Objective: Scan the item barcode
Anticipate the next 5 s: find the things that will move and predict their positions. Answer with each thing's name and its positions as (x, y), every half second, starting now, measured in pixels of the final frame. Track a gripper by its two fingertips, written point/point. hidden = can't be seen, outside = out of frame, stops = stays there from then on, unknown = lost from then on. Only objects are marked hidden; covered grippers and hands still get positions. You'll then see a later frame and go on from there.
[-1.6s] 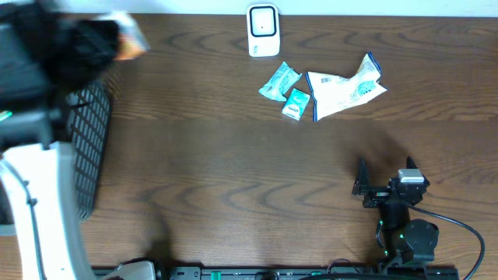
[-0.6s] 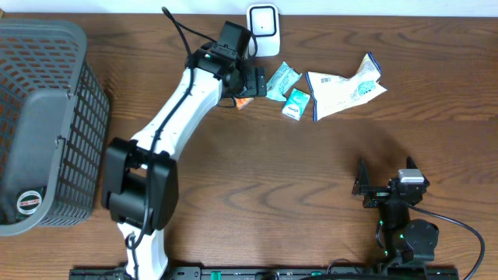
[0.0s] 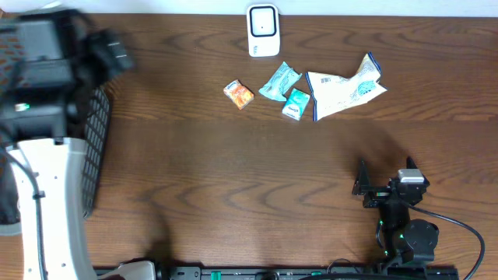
robot's left gripper: (59, 73)/(103, 48) outside/(4, 130) outside/(15, 152) (15, 209)/(25, 173) (26, 211)/(33, 175) (29, 221)/(34, 185) (33, 212)/(38, 178) (34, 204)/(39, 180) (39, 193)/(43, 170) (4, 122)/(5, 96) (129, 49)/(142, 33)

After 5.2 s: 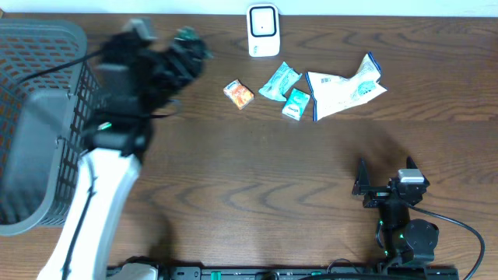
dark green box with round label: (191, 44) (244, 102) (248, 110) (251, 117) stops
robot's left gripper: (186, 57)/(204, 45) (231, 104)/(253, 98) (238, 108)/(264, 104) (174, 93)/(208, 81) (144, 117)/(180, 102) (119, 123)/(157, 107) (95, 130)/(133, 111) stops
robot's right gripper: (362, 159)/(405, 158) (362, 159)/(405, 158) (362, 159)/(405, 158) (362, 159)/(405, 158) (362, 159)/(405, 158) (362, 159)/(405, 158) (362, 159)/(405, 158) (362, 159)/(405, 158) (362, 157)/(405, 156) (381, 178)/(422, 153) (389, 69)/(439, 69)

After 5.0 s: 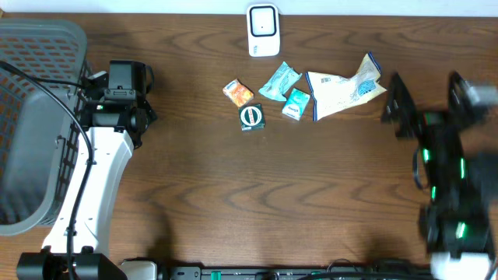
white and yellow snack bag: (345, 89) (345, 89) (345, 89) (344, 89) (344, 90) (344, 90) (346, 91) (348, 91) (356, 90) (363, 89) (363, 89)
robot's right gripper: (389, 69)/(439, 69) (342, 67)/(378, 66) (351, 79)/(351, 79) (346, 87)/(346, 87) (360, 46)/(360, 46) (323, 86)/(323, 86) (362, 59)/(362, 59) (360, 76)/(360, 76) (390, 83)/(394, 84) (343, 80)/(372, 87) (318, 73)/(342, 85)

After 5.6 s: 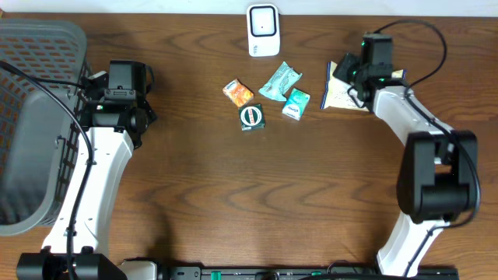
white and yellow snack bag: (363, 89) (362, 96) (362, 98) (362, 98) (356, 95) (330, 55) (263, 53) (271, 54) (279, 53) (298, 65) (368, 84)
robot's right gripper: (344, 65)/(344, 65) (348, 104)/(348, 104) (376, 89)/(402, 100) (365, 93)/(389, 110) (363, 94)/(363, 94) (350, 47)/(350, 47) (266, 53)/(266, 53) (276, 52)/(276, 52) (285, 51)/(285, 51) (293, 61)/(293, 61) (374, 80)/(374, 80)

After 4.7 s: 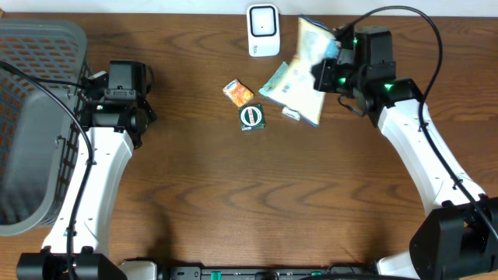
white and yellow snack bag: (305, 70) (370, 92) (382, 111) (398, 121) (398, 121) (398, 121) (399, 120) (370, 118) (336, 116) (316, 118) (316, 118)
robot's right gripper: (316, 70)/(316, 70) (393, 90)/(393, 90) (340, 110)/(360, 102) (315, 86)/(345, 76) (405, 88)/(440, 100) (411, 106)/(437, 123) (404, 121)/(404, 121) (387, 109)/(387, 109) (343, 113)/(343, 113) (318, 118)/(328, 115) (330, 103)/(364, 107)

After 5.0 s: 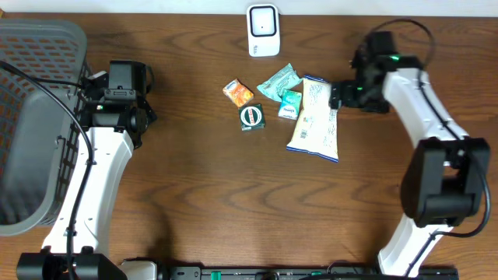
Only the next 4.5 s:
white and yellow snack bag: (316, 118) (316, 118) (323, 109) (370, 93) (348, 120) (333, 138) (331, 139) (328, 125) (308, 39) (271, 22)
robot's right gripper: (330, 103)/(364, 107) (316, 112)/(330, 117) (327, 107)/(327, 107) (372, 106)/(372, 106) (320, 132)/(336, 125) (307, 101)/(336, 90) (324, 129)/(352, 124) (330, 126)/(330, 126) (317, 13)/(317, 13) (276, 11)/(276, 11)

